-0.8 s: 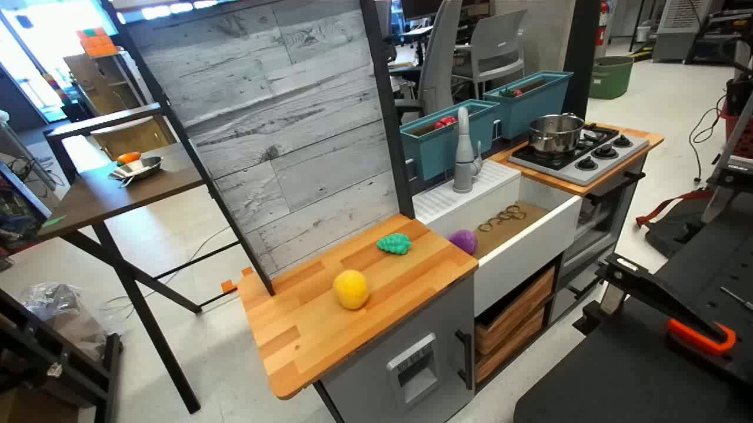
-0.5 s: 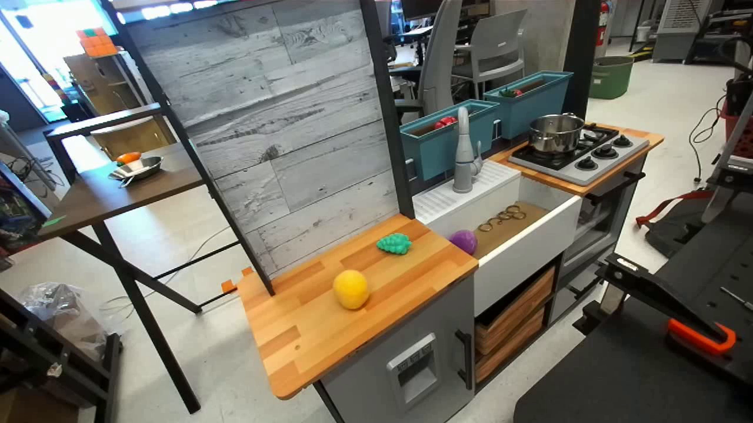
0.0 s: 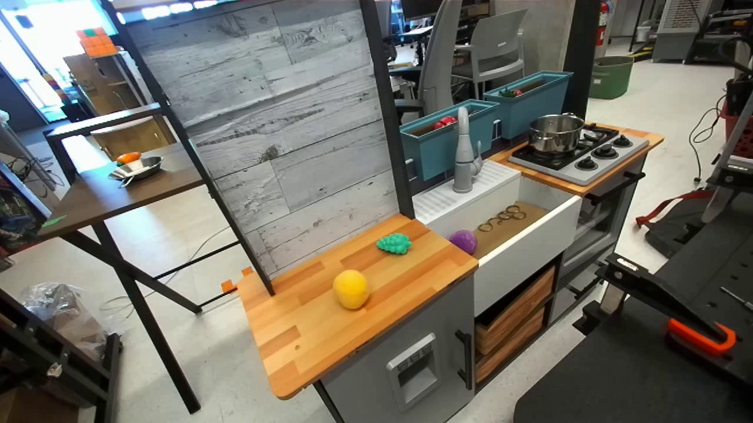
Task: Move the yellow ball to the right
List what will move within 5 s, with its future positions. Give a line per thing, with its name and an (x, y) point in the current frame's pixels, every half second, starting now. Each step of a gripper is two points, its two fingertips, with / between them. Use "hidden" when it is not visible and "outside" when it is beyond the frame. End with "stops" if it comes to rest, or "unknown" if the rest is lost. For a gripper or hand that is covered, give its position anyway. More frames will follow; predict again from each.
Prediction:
yellow ball: (351, 289) (351, 289) (351, 289) (351, 289) (351, 289) (351, 289) (351, 289) (351, 289) (351, 289) (356, 273) (376, 257)
gripper: outside outside (422, 42)/(341, 59) (377, 151)/(309, 172) (379, 205)/(321, 228) (390, 252)/(338, 278) (392, 277)/(343, 302) (381, 281)/(335, 304) (368, 290)/(343, 303) (370, 278)/(358, 284) (389, 263)/(377, 269)

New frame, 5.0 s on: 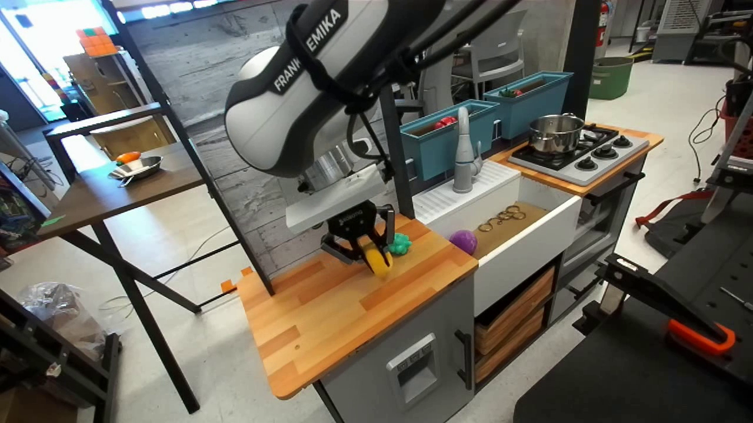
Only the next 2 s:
yellow ball: (376, 257) (416, 261) (421, 262) stops
gripper: (389, 263)/(377, 269) (428, 264)/(418, 270) (439, 265)/(418, 275) (444, 257)/(401, 280) (386, 204)/(337, 224)

